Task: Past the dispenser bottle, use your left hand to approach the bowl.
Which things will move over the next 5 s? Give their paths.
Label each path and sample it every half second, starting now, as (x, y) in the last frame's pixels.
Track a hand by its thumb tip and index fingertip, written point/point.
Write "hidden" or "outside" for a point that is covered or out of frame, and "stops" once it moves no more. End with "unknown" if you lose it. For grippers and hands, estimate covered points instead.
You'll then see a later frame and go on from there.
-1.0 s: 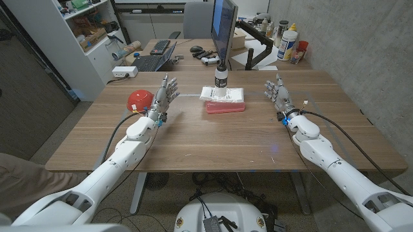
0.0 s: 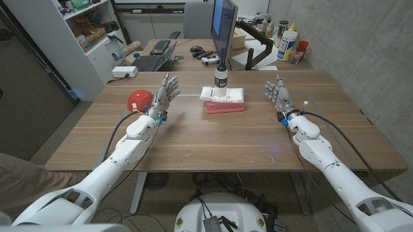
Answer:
left robot hand: (168, 73)/(176, 77) (164, 72)/(172, 75) (159, 71)/(166, 73) (158, 71)/(162, 73) (156, 72)/(157, 73) (155, 72)/(153, 73) (156, 74)/(153, 73) (157, 76)/(152, 74) (158, 78)/(151, 77) (158, 80)/(149, 78) (156, 82)/(148, 80)

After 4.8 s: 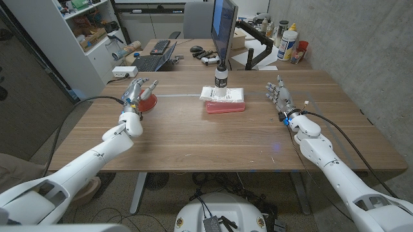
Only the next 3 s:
robot's left hand: (153, 81) (151, 83) (150, 86) stops

